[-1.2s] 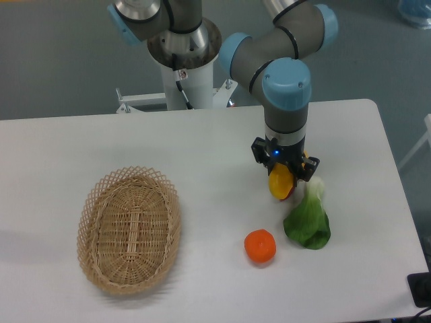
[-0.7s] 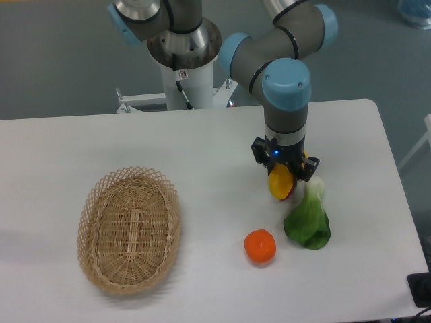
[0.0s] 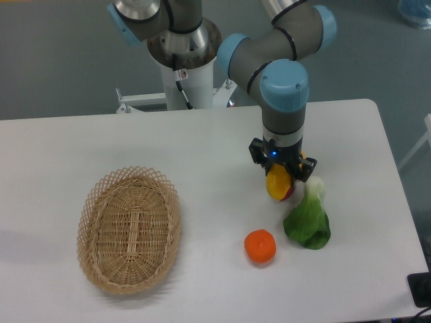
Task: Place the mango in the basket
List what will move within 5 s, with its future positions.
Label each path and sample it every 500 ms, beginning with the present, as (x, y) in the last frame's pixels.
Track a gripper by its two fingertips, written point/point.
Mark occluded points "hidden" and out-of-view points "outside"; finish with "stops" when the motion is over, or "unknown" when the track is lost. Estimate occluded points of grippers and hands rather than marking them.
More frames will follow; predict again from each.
yellow mango: (286, 175) (265, 182) (221, 200) (175, 219) (138, 223) (129, 226) (129, 229) (129, 236) stops
gripper: (290, 182)/(273, 175) (269, 190)/(252, 184) (238, 206)/(221, 200) (183, 230)/(166, 222) (139, 233)/(125, 224) (134, 236)/(118, 225) (135, 238)/(117, 225) (136, 240)/(108, 221) (187, 232)/(154, 217) (273, 215)/(235, 204) (319, 198)/(282, 185)

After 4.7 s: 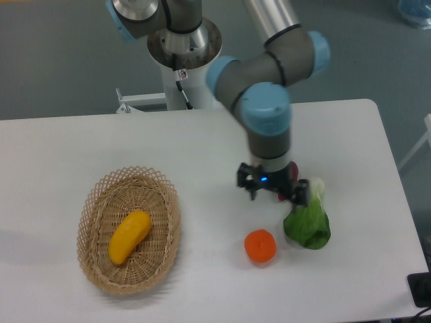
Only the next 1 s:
gripper: (295, 208)/(257, 197) (321, 195)/(284, 180) (321, 189)/(288, 170)

